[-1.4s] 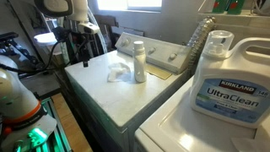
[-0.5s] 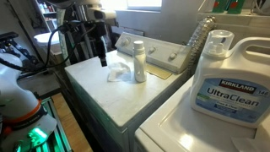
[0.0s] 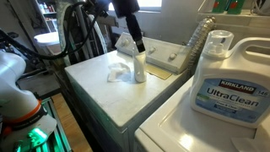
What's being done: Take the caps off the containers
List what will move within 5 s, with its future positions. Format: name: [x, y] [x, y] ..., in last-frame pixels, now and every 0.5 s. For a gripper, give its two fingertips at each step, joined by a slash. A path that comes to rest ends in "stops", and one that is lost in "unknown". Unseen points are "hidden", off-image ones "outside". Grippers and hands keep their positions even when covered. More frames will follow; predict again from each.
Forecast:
clear plastic cap: [219, 43] [219, 43] [219, 43] [219, 43] [219, 43] [220, 43] [219, 40] [211, 28] [197, 22] [178, 27] [160, 37]
gripper: [143, 51]/[141, 47] [163, 43]/[160, 39] [207, 39]/[204, 29] [220, 42]/[218, 29] [218, 47]/[217, 34] [223, 46]/[222, 36] [223, 45]/[222, 36] [232, 24]/[230, 15] [191, 22]/[193, 17] [186, 24]/[188, 19] [154, 42]/[158, 36]

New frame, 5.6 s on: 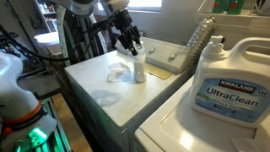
clear plastic cap: [137, 52] [127, 64] [119, 79] [119, 84] stops
gripper: [136, 55]/[141, 49] [127, 65]/[129, 61] [118, 82]/[122, 77] [118, 85]/[123, 79] [121, 85]/[125, 79] [123, 82]/[128, 73] [126, 60]/[127, 53] [135, 42]/[132, 38] [140, 45]/[135, 41] [141, 47]/[138, 45] [142, 45]/[138, 43]

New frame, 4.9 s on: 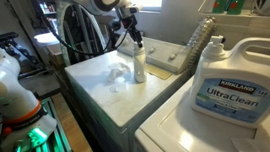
white bottle cap: [139, 46] [141, 39] [144, 45] [147, 51] [149, 58] [148, 90] [159, 109] [170, 123] [175, 125] stops
gripper: [141, 47]/[138, 45] [143, 38]/[140, 36] [147, 35]/[144, 33] [147, 50]/[148, 46] [147, 51]/[149, 47] [147, 90]/[154, 83] [154, 112]/[164, 102] [165, 130]/[177, 117] [172, 129]/[185, 116] [174, 120]/[193, 102] [142, 79]/[159, 67]

